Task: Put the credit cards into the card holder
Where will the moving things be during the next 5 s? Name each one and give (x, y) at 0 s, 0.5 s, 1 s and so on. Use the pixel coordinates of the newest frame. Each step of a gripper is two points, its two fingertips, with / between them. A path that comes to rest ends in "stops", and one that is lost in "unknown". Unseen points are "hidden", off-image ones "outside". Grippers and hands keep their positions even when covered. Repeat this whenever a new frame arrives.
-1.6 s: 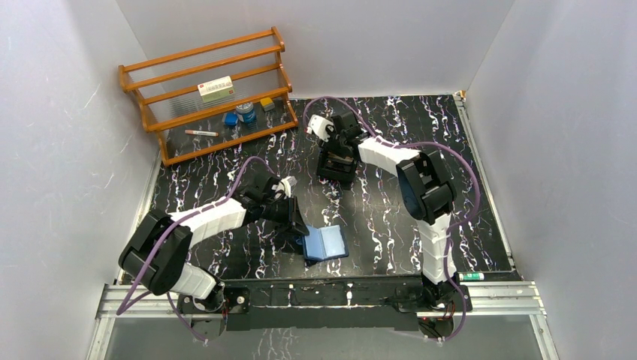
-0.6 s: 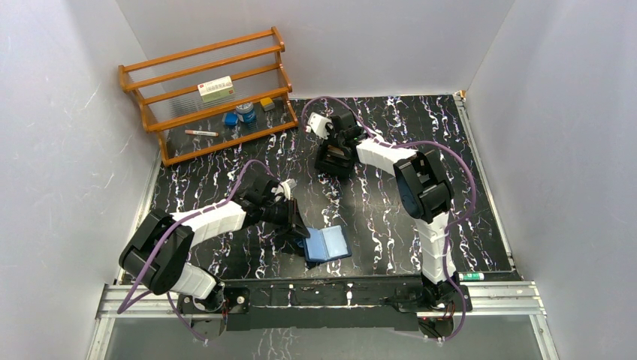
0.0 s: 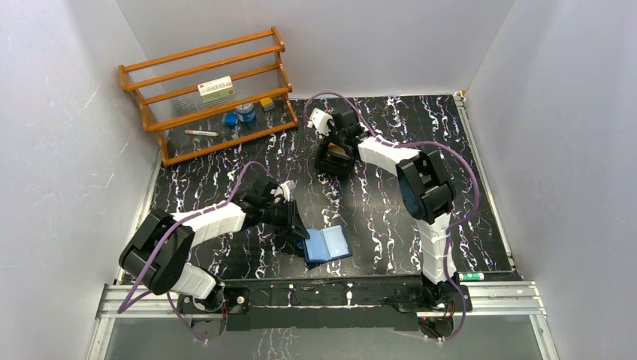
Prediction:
orange card with dark stripe: (337, 150) (339, 148) (341, 145) (333, 164) (328, 215) (327, 236) (327, 240) (327, 243) (325, 244) (323, 245) (318, 247)
robot's left gripper: (307, 237)/(309, 236) (306, 238)/(309, 237) (303, 239)/(308, 238) (295, 237)/(303, 235) (294, 238)/(297, 237) stops
robot's right gripper: (343, 136)/(345, 132) (344, 132)/(344, 132) (344, 130)/(344, 130) (336, 156)/(336, 156) (330, 221)/(330, 221) (334, 235)/(334, 235) (332, 238)/(332, 238) (332, 239)/(332, 239) (329, 239)/(329, 239) (325, 240)/(329, 241) (318, 242)/(324, 243)

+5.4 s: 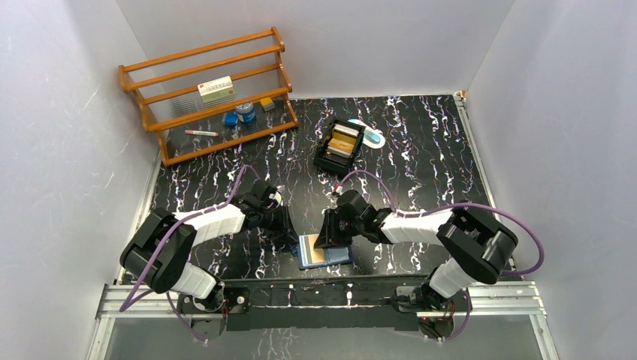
robot's left gripper: (296, 241)/(299, 240) (290, 238)/(295, 236) (287, 218)/(295, 217) (279, 215)/(288, 216) (276, 214)/(286, 216) stops
robot's right gripper: (315, 245)/(321, 246) (317, 238)/(327, 239) (325, 165)/(338, 160) (335, 148)/(344, 139) (342, 141)/(348, 132) (344, 139)/(349, 130) (346, 135)/(349, 129) (346, 132)/(348, 129) (344, 128)/(346, 125) (344, 135)/(348, 125) (346, 134)/(349, 129)

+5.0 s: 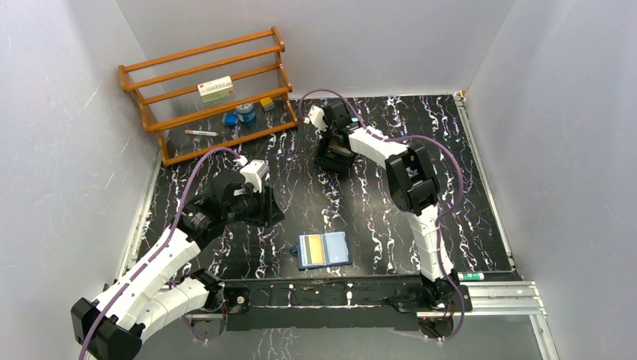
orange card with dark stripe: (339, 149) (340, 148) (340, 144) (342, 140) (337, 150) (323, 174) (313, 189) (311, 198) (311, 224) (315, 245) (316, 245)
robot's left gripper: (274, 213)/(284, 215) (274, 213)/(284, 215) (274, 213)/(284, 215) (273, 213)/(283, 215) (280, 210)/(291, 209) (299, 193)/(307, 189) (308, 186)/(309, 185) (306, 199)/(306, 199) (310, 228)/(310, 227) (312, 240)/(313, 239) (314, 242)/(314, 242)
robot's right gripper: (346, 134)/(349, 129) (347, 133)/(349, 129) (348, 130)/(348, 129) (346, 131)/(346, 131) (342, 144)/(342, 144) (320, 188)/(320, 188) (317, 188)/(317, 188) (326, 203)/(332, 204) (340, 225)/(349, 226) (342, 239)/(351, 241) (342, 242)/(348, 243)

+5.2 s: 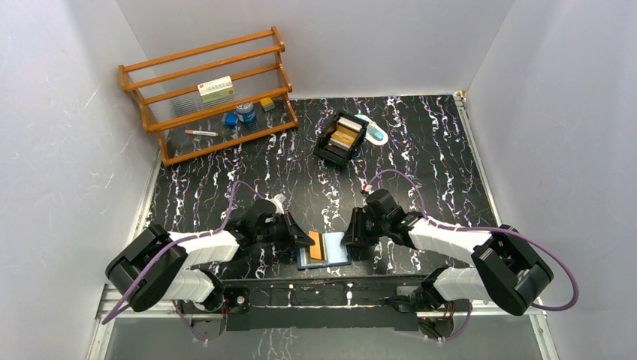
blue card holder: (323, 251) (322, 251) (321, 252) (321, 252) (320, 252) (319, 250) (317, 248) (317, 248) (313, 248) (309, 247) (301, 244)
orange card with dark stripe: (313, 250) (312, 251) (310, 252) (310, 252) (310, 252) (308, 249) (306, 246) (305, 246) (301, 247) (297, 246) (289, 242)
robot's left gripper: (314, 242)/(314, 242) (312, 246)/(313, 246) (312, 246)/(313, 246) (312, 247)/(313, 247) (313, 248)/(313, 248) (311, 244)/(312, 243) (314, 243)/(315, 243) (315, 245)/(316, 245) (309, 244)/(318, 240) (306, 241)/(317, 238) (300, 239)/(313, 235)
robot's right gripper: (342, 242)/(348, 243) (341, 242)/(347, 243) (341, 243)/(347, 243) (342, 243)/(347, 244) (342, 243)/(346, 244) (341, 244)/(345, 244) (341, 245)/(344, 246) (340, 244)/(344, 245) (341, 242)/(346, 243) (333, 244)/(337, 245) (331, 248)/(334, 249)

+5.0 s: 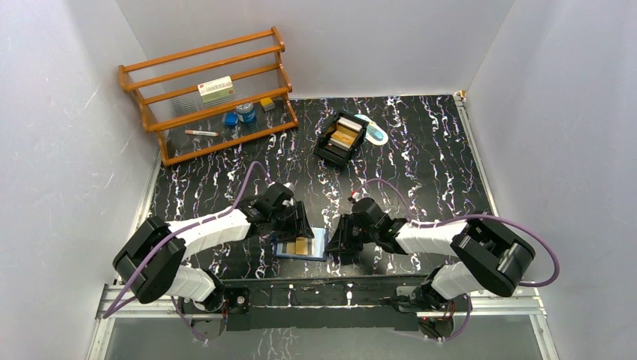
orange card with dark stripe: (304, 243) (305, 243) (308, 242) (309, 241) (311, 239) (313, 237) (314, 237) (315, 237) (312, 236) (306, 236) (306, 236)
robot's left gripper: (299, 239)/(312, 235) (302, 239)/(315, 235) (305, 239)/(318, 236) (300, 238)/(315, 234) (305, 235)/(320, 232) (302, 232)/(317, 229) (279, 224)/(291, 219) (278, 233)/(291, 229) (271, 229)/(285, 225) (265, 223)/(280, 218) (274, 225)/(288, 221)
robot's right gripper: (326, 248)/(330, 249) (322, 248)/(325, 249) (323, 247)/(326, 248) (326, 243)/(331, 244) (322, 235)/(327, 236) (325, 234)/(331, 235) (319, 230)/(325, 231) stops

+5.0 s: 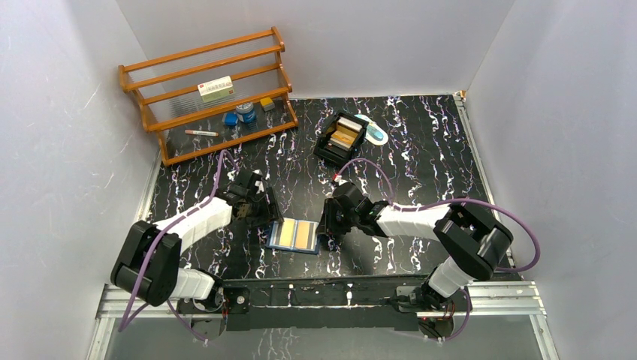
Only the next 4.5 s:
blue card holder: (294, 236) (303, 237) (308, 239) (310, 240) (312, 241) (312, 240) (313, 240) (314, 237) (314, 235) (312, 241)
orange card with dark stripe: (285, 233) (293, 235) (296, 238) (298, 239) (299, 241) hidden hidden hidden hidden hidden
robot's left gripper: (267, 225)/(282, 220) (285, 226)/(289, 224) (295, 224)/(297, 223) (295, 226)/(297, 225) (295, 226)/(297, 225) (296, 226)/(297, 225) stops
robot's right gripper: (317, 230)/(321, 231) (317, 231)/(321, 231) (317, 230)/(321, 231) (317, 230)/(321, 231) (318, 231)/(322, 231) (318, 231)/(322, 231) (318, 231)/(322, 231) (322, 232)/(327, 233) (332, 178)/(347, 175) (345, 131)/(358, 125)

